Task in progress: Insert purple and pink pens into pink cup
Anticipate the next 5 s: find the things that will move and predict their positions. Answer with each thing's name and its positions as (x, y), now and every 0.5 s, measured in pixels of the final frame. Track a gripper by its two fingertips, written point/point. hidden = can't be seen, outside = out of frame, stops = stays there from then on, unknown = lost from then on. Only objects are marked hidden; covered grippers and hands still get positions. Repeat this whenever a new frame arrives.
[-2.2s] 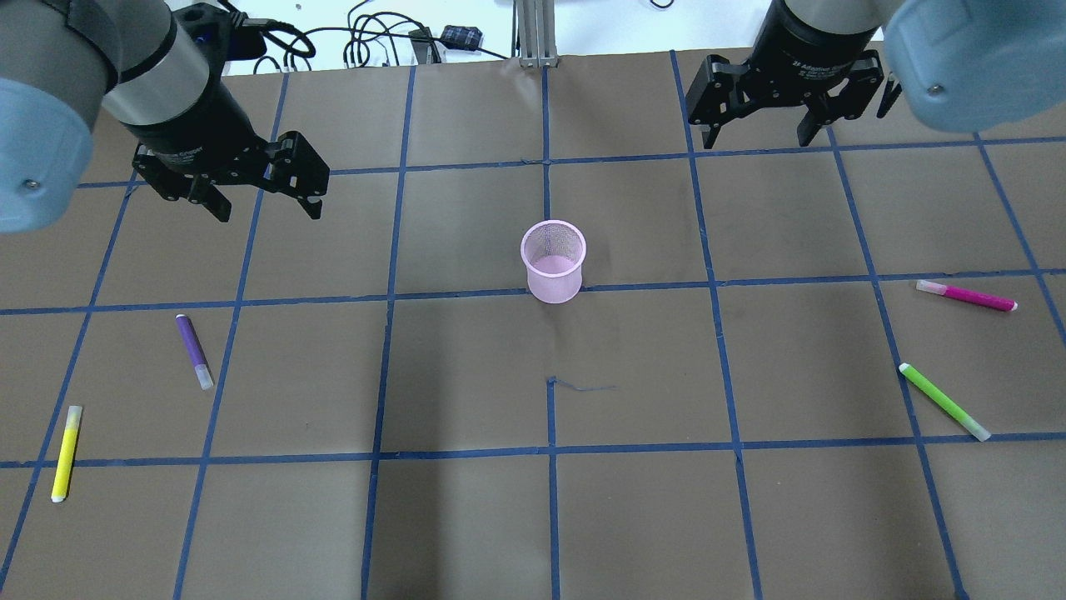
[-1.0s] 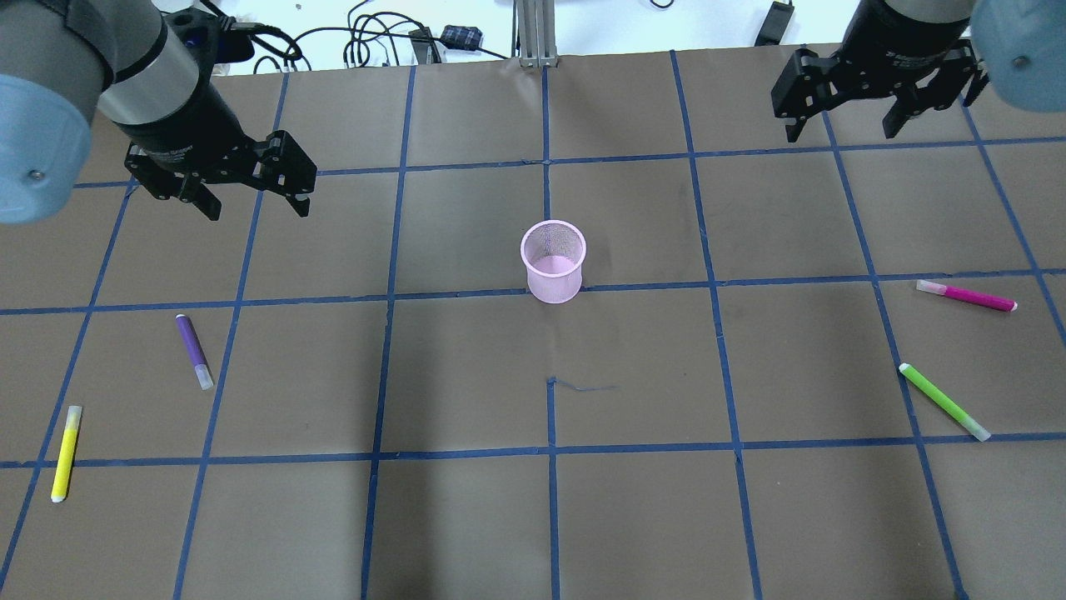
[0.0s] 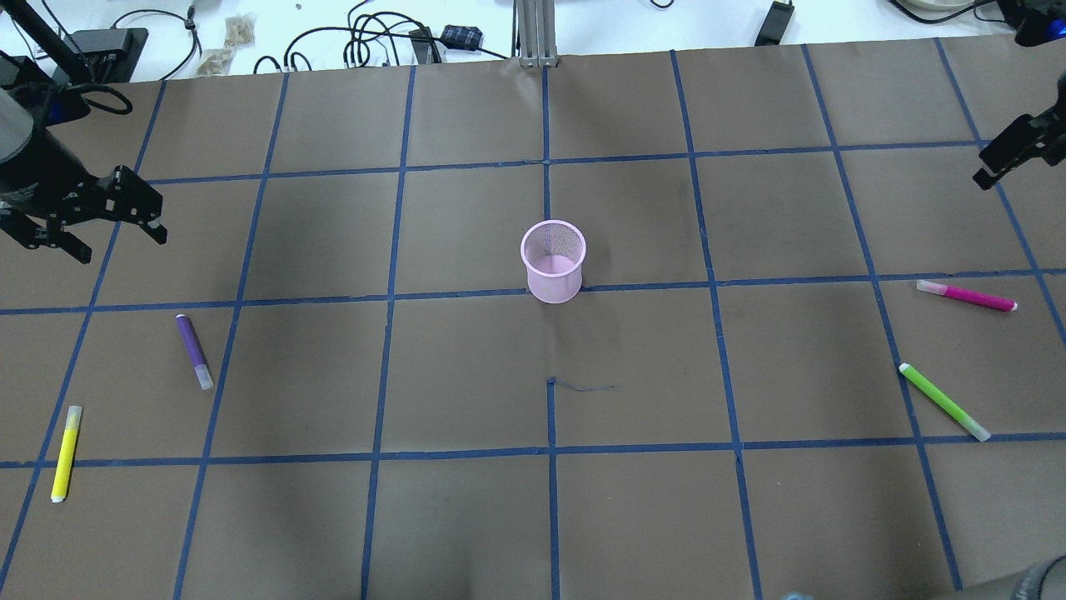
purple pen: (195, 352) (195, 352) (195, 352) (195, 352) (195, 352) (190, 353) (172, 335) (154, 292) (145, 253) stops
pink pen: (966, 295) (966, 295) (966, 295) (966, 295) (966, 295) (966, 295) (965, 293) (967, 283) (956, 259) (857, 220) (715, 202)
robot's left gripper: (94, 257)/(164, 239) (112, 290)/(174, 271) (129, 307)/(187, 289) (147, 321)/(203, 304) (166, 328)/(206, 316) (179, 325)/(197, 319) (173, 311)/(183, 308) (130, 246)/(142, 242) (139, 212)/(151, 209) stops
robot's right gripper: (983, 183)/(1046, 161) (990, 213)/(1023, 178) (992, 265)/(991, 215) (1004, 323)/(991, 266) (999, 323)/(990, 267) (991, 315)/(984, 265) (981, 302)/(979, 281) (980, 298)/(979, 288) (983, 265)/(983, 255) (889, 219)/(887, 209) (724, 203)/(723, 192)

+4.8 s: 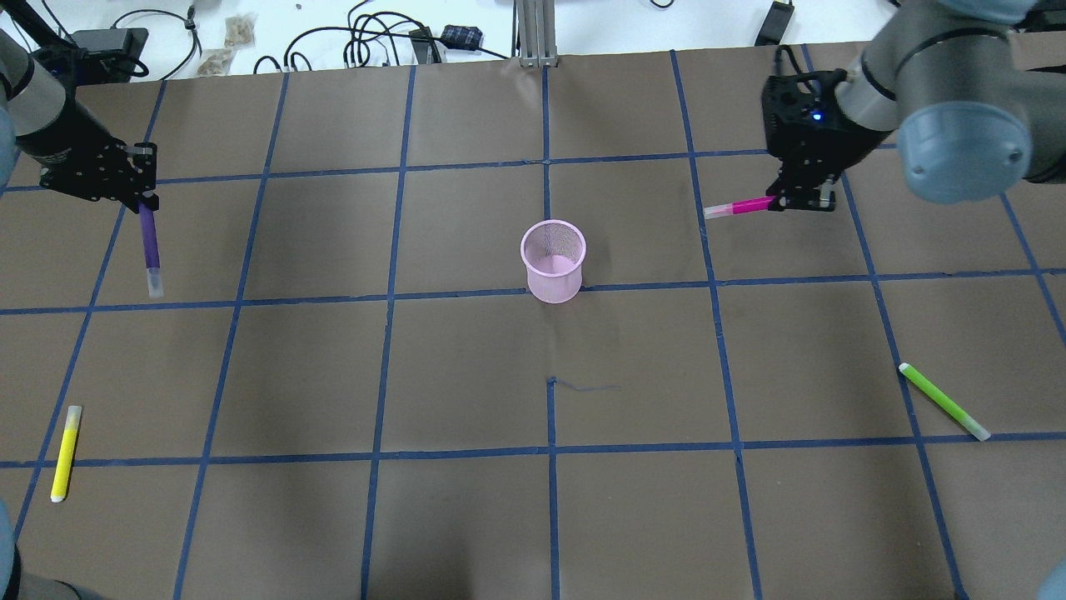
purple pen: (150, 248) (157, 251) (160, 250) (166, 247) (210, 223) (269, 189) (379, 168) (481, 185) (525, 198) (535, 208) (540, 225)
pink pen: (756, 205) (647, 203) (563, 228) hidden hidden (560, 257) stops
robot's left gripper: (143, 209)/(156, 206) (151, 211)/(163, 209) (155, 209)/(168, 207) (162, 206)/(174, 204) (184, 190)/(196, 188) (247, 149)/(259, 147) (363, 120)/(376, 117) (458, 137)/(470, 132) (494, 154)/(505, 148) (506, 163)/(517, 157) (511, 179)/(522, 174)
robot's right gripper: (779, 208)/(778, 197) (664, 202)/(663, 191) (616, 223)/(612, 213) (584, 218)/(579, 208) (584, 228)/(572, 198) (627, 188)/(610, 123) (747, 149)/(757, 75) (745, 156)/(811, 107) (729, 131)/(819, 127) (729, 121)/(821, 130) (726, 123)/(818, 133)

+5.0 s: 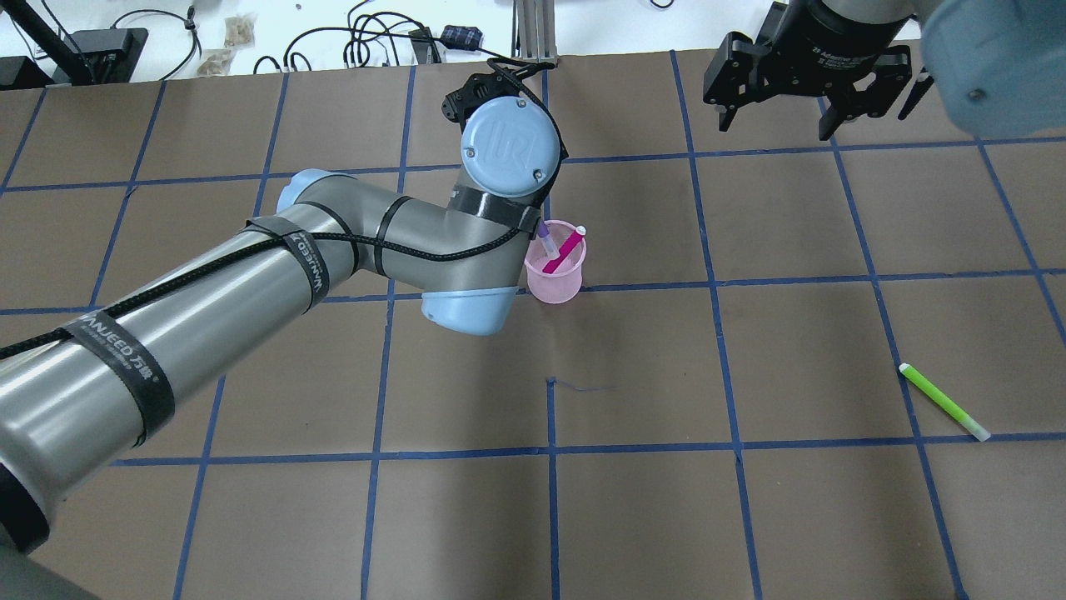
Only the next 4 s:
purple pen: (540, 225) hidden (541, 252) stops
robot's left gripper: (510, 178)/(520, 173) (525, 186)/(538, 180) (503, 186)/(562, 161) (444, 182)/(509, 163) (312, 185)/(385, 173) (246, 218)/(323, 213) (223, 239)/(305, 233) (206, 245)/(292, 238) (220, 244)/(305, 233)

